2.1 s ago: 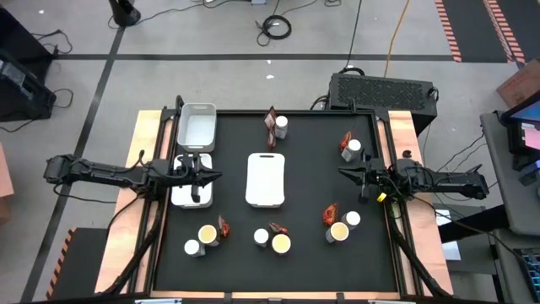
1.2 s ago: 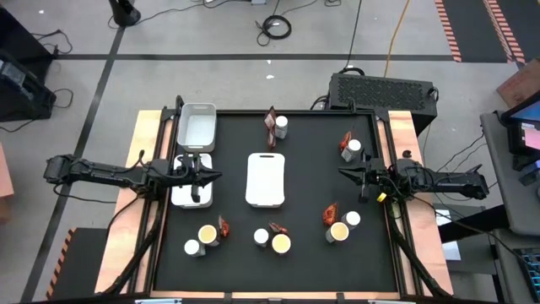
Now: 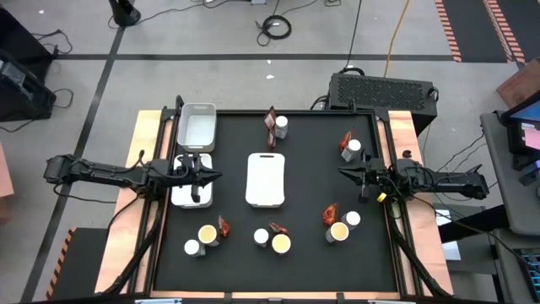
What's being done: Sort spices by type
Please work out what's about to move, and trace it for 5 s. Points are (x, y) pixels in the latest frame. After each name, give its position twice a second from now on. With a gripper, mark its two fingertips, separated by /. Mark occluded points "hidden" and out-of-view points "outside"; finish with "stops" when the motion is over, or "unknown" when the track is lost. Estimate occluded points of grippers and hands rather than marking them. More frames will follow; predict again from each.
left gripper: (223, 174)/(223, 174) (223, 174)/(223, 174) (223, 174)/(223, 174) (223, 174)/(223, 174) (223, 174)/(223, 174) (223, 174)/(223, 174) (223, 174)/(223, 174) (223, 174)/(223, 174) (220, 169)/(220, 169) (218, 164)/(218, 163) (217, 157)/(217, 156)
right gripper: (338, 171)/(338, 170) (338, 171)/(338, 170) (338, 171)/(338, 170) (338, 171)/(338, 170) (338, 171)/(338, 170) (338, 171)/(338, 170) (338, 171)/(338, 170) (338, 171)/(338, 170) (339, 169)/(339, 168) (340, 166)/(340, 165) (344, 157)/(344, 156)

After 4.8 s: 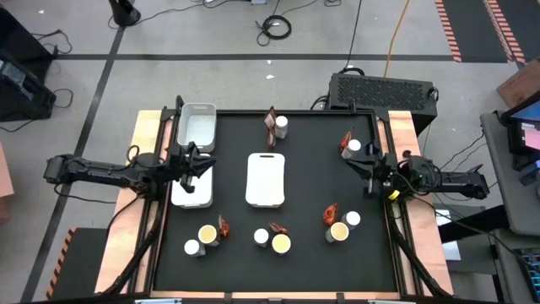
left gripper: (216, 160)/(216, 160) (219, 153)/(219, 152) (219, 146)/(219, 146) (220, 152)/(220, 151) (222, 163)/(222, 162) (216, 182)/(216, 182) (212, 189)/(212, 188) stops
right gripper: (344, 160)/(344, 160) (344, 151)/(344, 150) (338, 138)/(338, 135) (339, 138)/(340, 130) (339, 145)/(342, 131) (341, 152)/(347, 138) (337, 150)/(345, 135) (341, 152)/(349, 137) (344, 153)/(352, 139) stops

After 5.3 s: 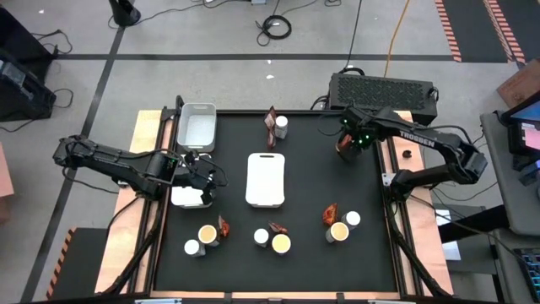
white-capped spice shaker: hidden (330, 136) (295, 141) (274, 154) (273, 163) (272, 172) (272, 173) (273, 170) (275, 168) (276, 166) hidden
right gripper: (348, 155)/(354, 144) (332, 142)/(338, 131) (299, 145)/(299, 133) (280, 155)/(275, 145) (277, 165)/(274, 155) (274, 175)/(273, 164) (274, 175)/(273, 164) (275, 173)/(273, 162) (277, 174)/(275, 159) (277, 168)/(275, 152) (278, 173)/(274, 158)

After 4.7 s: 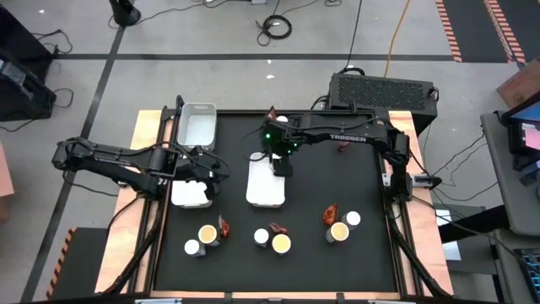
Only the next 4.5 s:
left gripper: (216, 183)/(216, 182) (209, 198)/(211, 195) (182, 238)/(191, 231) (184, 250)/(195, 240) (185, 257)/(198, 245) (186, 257)/(198, 244) (189, 257)/(199, 244) (192, 256)/(199, 245) stops
right gripper: (277, 165)/(275, 149) (278, 177)/(274, 162) (280, 213)/(273, 198) (278, 220)/(269, 206) stops

